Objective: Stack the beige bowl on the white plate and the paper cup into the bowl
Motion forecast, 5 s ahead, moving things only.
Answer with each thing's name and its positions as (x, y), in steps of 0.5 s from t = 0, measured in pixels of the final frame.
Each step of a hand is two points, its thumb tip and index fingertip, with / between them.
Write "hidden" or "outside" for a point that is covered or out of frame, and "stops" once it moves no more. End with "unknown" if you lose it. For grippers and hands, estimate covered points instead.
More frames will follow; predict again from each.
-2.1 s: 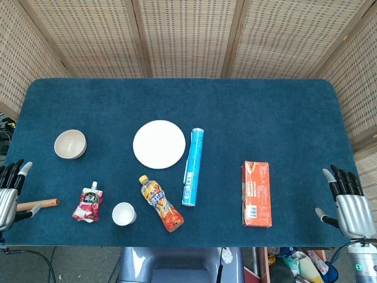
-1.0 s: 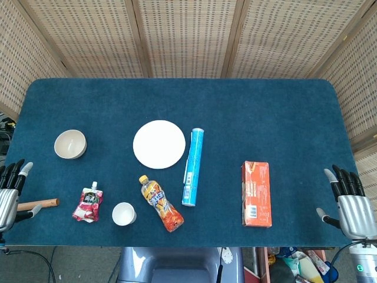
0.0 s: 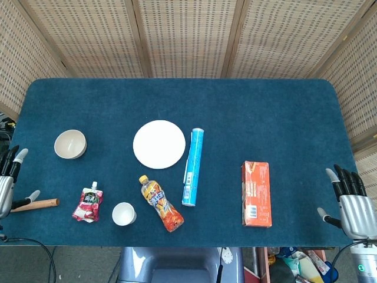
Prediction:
beige bowl: (70, 144) (70, 144) (70, 144) (70, 144) (70, 144) (70, 146) (69, 145) (88, 138) (117, 133) (141, 135) (148, 138)
left robot hand: (38, 192)/(27, 150) (41, 175)/(37, 146) (48, 166)/(49, 147) (55, 164)/(57, 150) (61, 163)/(63, 150) (63, 162)/(64, 154) (64, 158)/(64, 153) (80, 152)/(81, 148) (108, 148)/(109, 144) (132, 149)/(134, 145) (140, 151)/(142, 148)
right robot hand: (319, 209)/(327, 169) (319, 208)/(327, 169) (320, 208)/(329, 169) (321, 208)/(331, 168) (322, 208)/(333, 168) (323, 208)/(335, 168) (324, 208)/(336, 168) (326, 208)/(339, 168) (330, 208)/(345, 168) (336, 207)/(355, 168) (338, 207)/(357, 167)

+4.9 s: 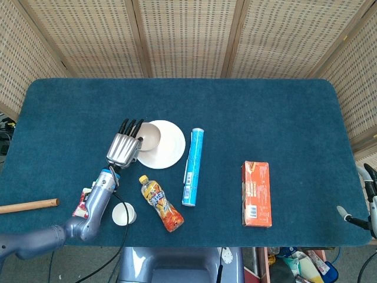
beige bowl: (145, 137) (154, 140) (157, 138) stops
left robot hand: (138, 150)/(140, 147) (146, 152)/(148, 149) (150, 151)/(152, 147) (150, 154)/(153, 146) (146, 159)/(151, 142) (132, 169)/(139, 150) (116, 196)/(123, 182) (105, 220)/(112, 210) (107, 225)/(114, 216) (110, 226)/(117, 218) (115, 222)/(120, 216)
right robot hand: (338, 207)/(357, 167) (339, 207)/(359, 167) (341, 207)/(362, 167) (342, 207)/(364, 167) (342, 207)/(364, 167) (342, 207)/(364, 167) stops

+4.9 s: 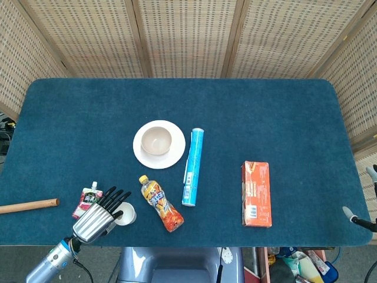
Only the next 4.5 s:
white paper cup: (124, 214) (125, 205) (127, 174) (138, 146) (146, 136) (152, 136) (155, 138) stops
left robot hand: (115, 223)/(121, 217) (114, 218)/(119, 212) (117, 187)/(120, 180) (131, 159)/(133, 151) (139, 151)/(144, 141) (147, 151)/(152, 140) (150, 152)/(155, 141) (151, 153)/(157, 141) (156, 147)/(163, 131) (142, 151)/(149, 121)
right robot hand: (344, 208)/(367, 168) (344, 208)/(368, 169) (344, 208)/(368, 169) (346, 208)/(371, 169) (347, 207)/(372, 168) (349, 206)/(374, 167) (350, 205)/(375, 167) (351, 206)/(376, 168) (350, 205)/(375, 167) (347, 205)/(372, 166)

